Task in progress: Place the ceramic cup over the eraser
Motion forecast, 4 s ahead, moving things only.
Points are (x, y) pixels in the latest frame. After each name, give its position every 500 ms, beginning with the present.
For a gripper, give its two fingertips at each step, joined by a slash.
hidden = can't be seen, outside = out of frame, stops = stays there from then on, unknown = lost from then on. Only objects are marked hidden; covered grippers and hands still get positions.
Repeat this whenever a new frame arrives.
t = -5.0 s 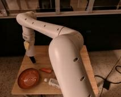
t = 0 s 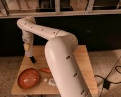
robot's right gripper: (30, 50)/(29, 50) (30, 50)/(29, 51) (30, 50)/(29, 51) (30, 50)/(29, 51) (30, 50)/(29, 51) (30, 50)/(29, 51) (30, 50)/(29, 51) (31, 47)/(27, 54) (31, 46)/(26, 55)

